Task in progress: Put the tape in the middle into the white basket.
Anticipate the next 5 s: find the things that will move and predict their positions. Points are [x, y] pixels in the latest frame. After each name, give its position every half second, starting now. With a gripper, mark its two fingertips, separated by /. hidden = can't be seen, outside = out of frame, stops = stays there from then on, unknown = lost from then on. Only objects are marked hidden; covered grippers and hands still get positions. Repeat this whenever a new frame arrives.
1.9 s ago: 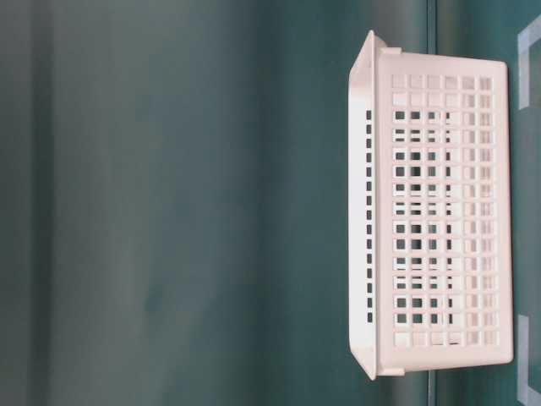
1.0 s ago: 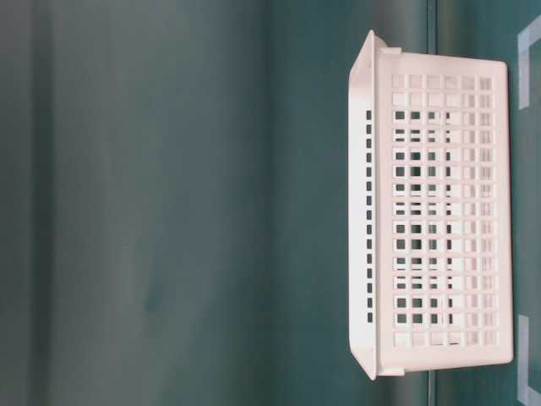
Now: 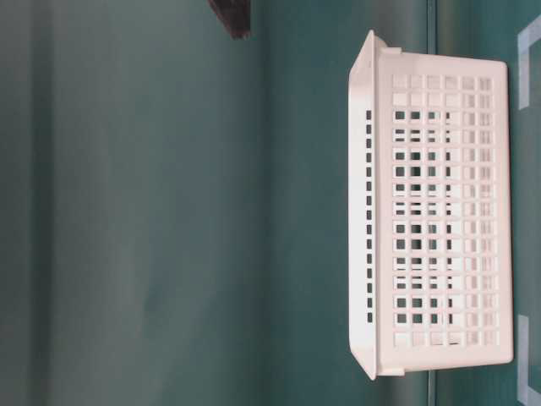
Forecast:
robot's right gripper: outside/[260, 49] [317, 61]/[316, 97] [368, 102]/[360, 129] [412, 121]/[401, 140] [468, 142]/[445, 157] [518, 179]/[486, 183] outside/[524, 195] outside outside outside outside

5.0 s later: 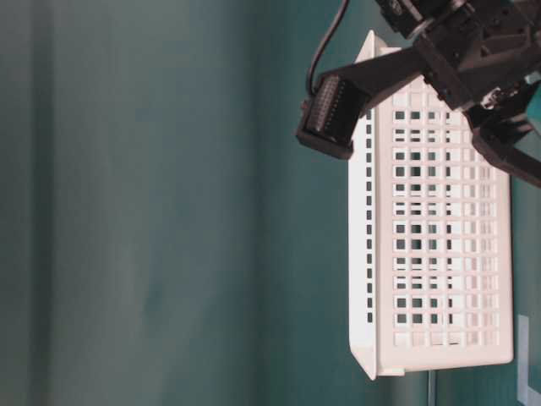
teal green tape roll: hidden hidden hidden hidden hidden hidden [416, 220] [391, 215] [349, 208] [333, 192] [330, 174]
robot's right gripper: outside outside outside outside outside outside [503, 251]/[486, 242] [373, 247]/[378, 239] [358, 241]/[364, 232] [334, 227]/[341, 211] [326, 212]/[332, 193]

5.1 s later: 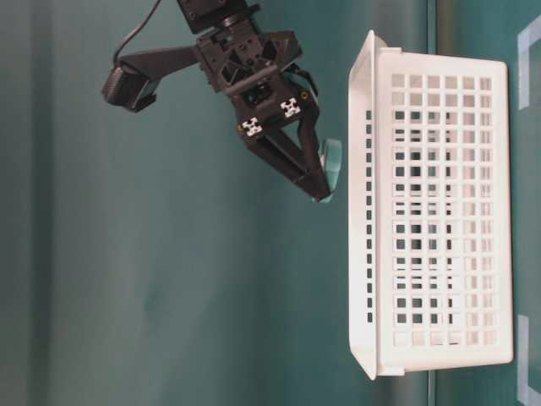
teal green tape roll: [330, 170] [329, 151] [330, 146] [338, 144] [482, 145] stops
robot's right gripper: [328, 206]/[334, 187] [327, 188]/[333, 166] [329, 183]/[333, 161] [334, 181]/[338, 159] [335, 192]/[337, 161] [314, 201]/[320, 176] [350, 192]/[346, 190] [356, 161]/[350, 170] [341, 93]/[336, 115] [324, 20]/[322, 57] outside

